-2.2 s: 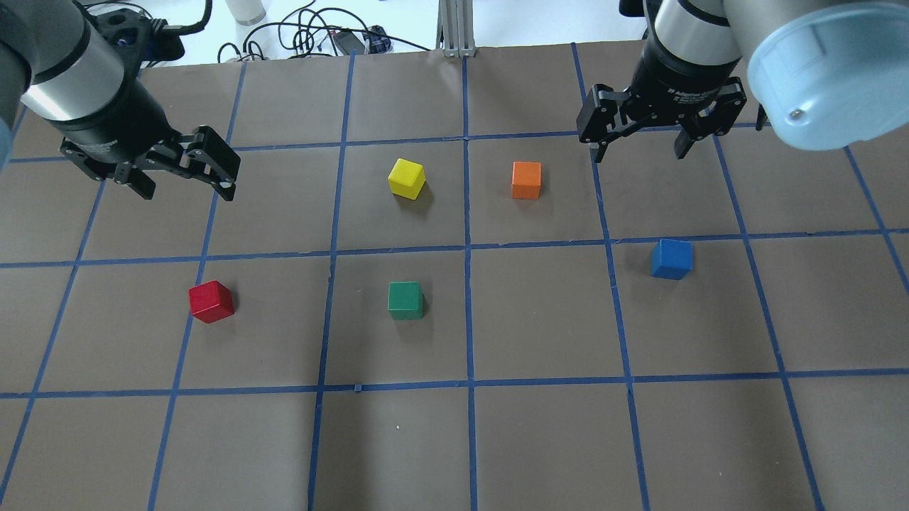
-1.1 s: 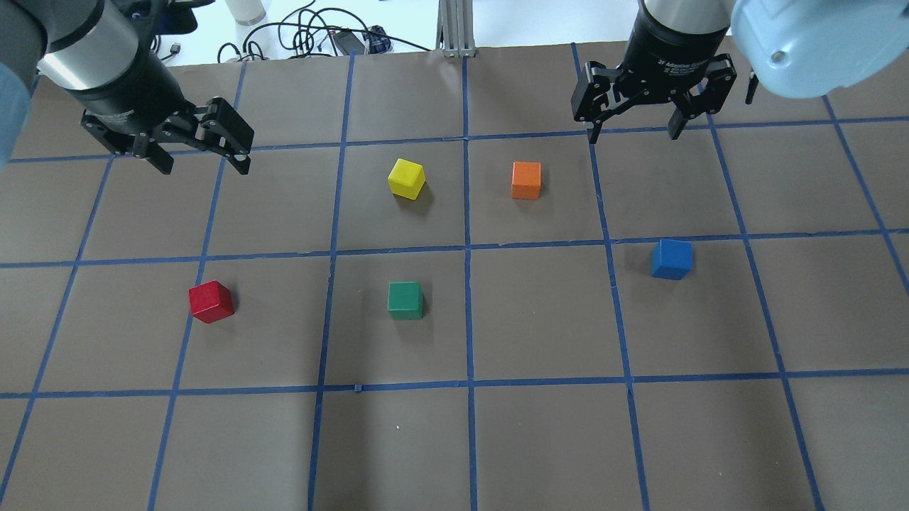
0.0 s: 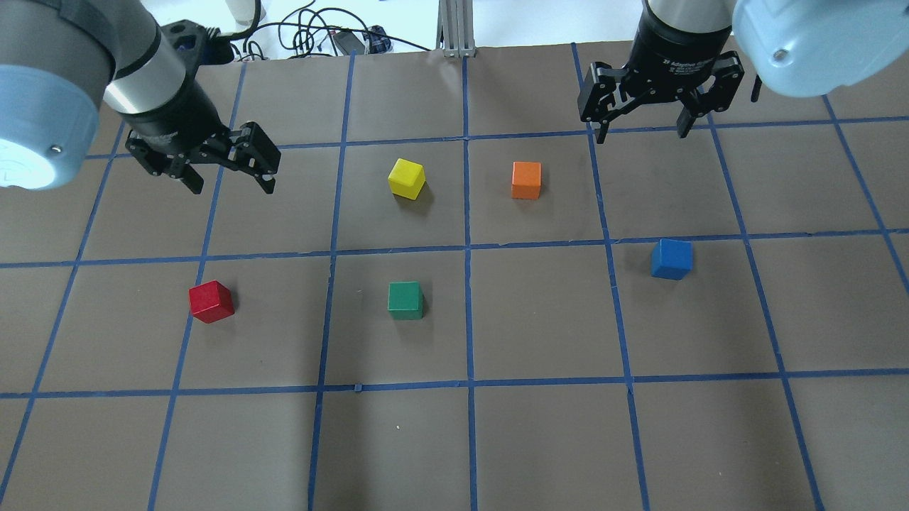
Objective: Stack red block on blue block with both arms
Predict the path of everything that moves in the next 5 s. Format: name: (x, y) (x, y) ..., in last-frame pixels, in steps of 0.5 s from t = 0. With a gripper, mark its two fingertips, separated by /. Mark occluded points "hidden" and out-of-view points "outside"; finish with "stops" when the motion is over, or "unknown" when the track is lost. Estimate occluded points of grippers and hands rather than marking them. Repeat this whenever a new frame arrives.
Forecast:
red block: (212, 301) (212, 301) (212, 301) (212, 301) (210, 298) (209, 274) (285, 211) (400, 203) (463, 238) (490, 254) (495, 258)
robot's left gripper: (203, 187)/(269, 187) (155, 230)/(216, 226) (166, 285)/(219, 277) (177, 309)/(229, 302) (184, 312)/(229, 307) (189, 285)/(220, 282) (266, 212)/(297, 210) (397, 211)/(429, 207) (460, 251)/(490, 249) (482, 263)/(513, 261) (474, 253)/(520, 249)

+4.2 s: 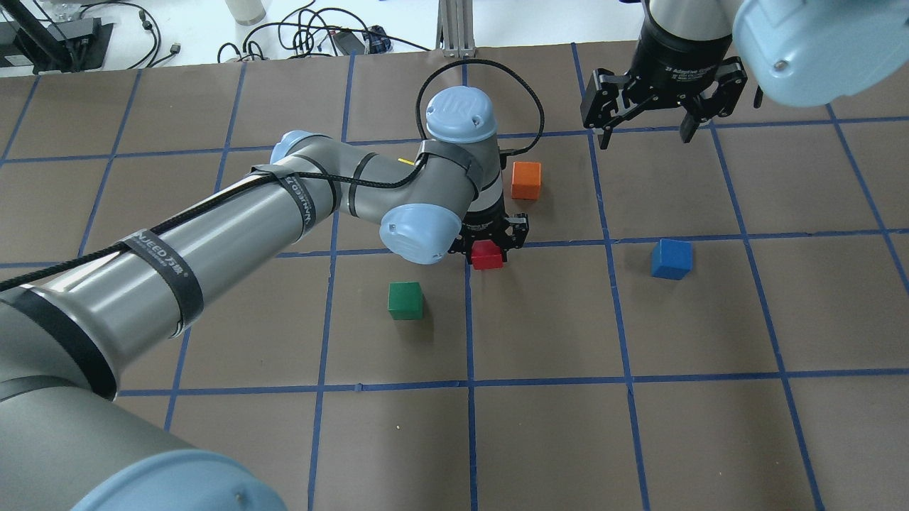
red block: (487, 251) (492, 255) (497, 260) (500, 263) (500, 263) (500, 263) (500, 263) (500, 263) (500, 263) (502, 258) (551, 240)
robot's left gripper: (470, 258)/(500, 256) (484, 263)/(514, 260) (458, 238)/(510, 232) (372, 209)/(427, 201) (282, 185)/(344, 177) (223, 183)/(288, 174) (208, 182)/(276, 171) (205, 163)/(274, 154) (211, 162)/(280, 155) stops
robot's right gripper: (605, 143)/(680, 137) (605, 143)/(680, 137) (603, 147)/(678, 142) (566, 177)/(638, 175) (495, 230)/(557, 233) (481, 248)/(536, 254) (478, 253)/(531, 257) (476, 253)/(528, 256) (476, 254)/(527, 258) (486, 263)/(519, 265) (511, 230)/(542, 230)

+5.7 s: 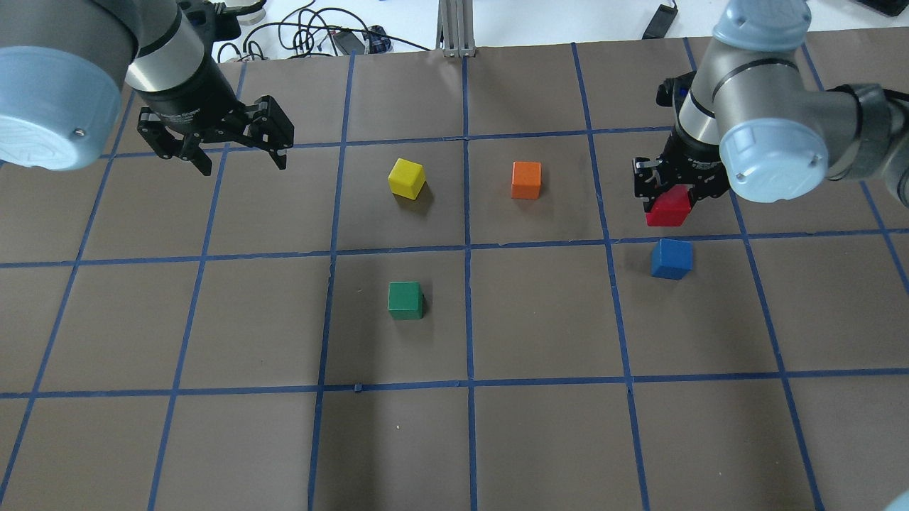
red block: (669, 206) (678, 218) (687, 230) (693, 240) (691, 244) (690, 247) (686, 245) stops
robot's right gripper: (648, 207)/(683, 208) (661, 229)/(694, 230) (671, 235)/(705, 236) (673, 241)/(707, 243) (671, 246)/(705, 249) (670, 246)/(704, 249) stops

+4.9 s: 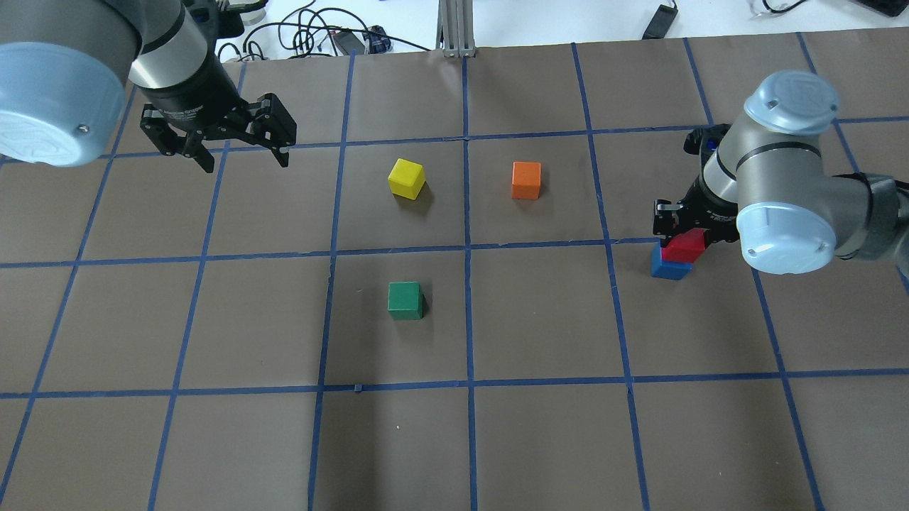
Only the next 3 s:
robot's left gripper: (215, 167)/(283, 161) (215, 167)/(283, 161) (216, 167)/(284, 161) (216, 167)/(285, 161) (219, 166)/(287, 160) (235, 154)/(307, 151) (243, 158)/(316, 158)
robot's right gripper: (664, 241)/(697, 245) (665, 241)/(698, 246) (666, 243)/(700, 248) (658, 236)/(714, 244) (667, 180)/(728, 186) (609, 136)/(680, 137) (593, 135)/(669, 136)

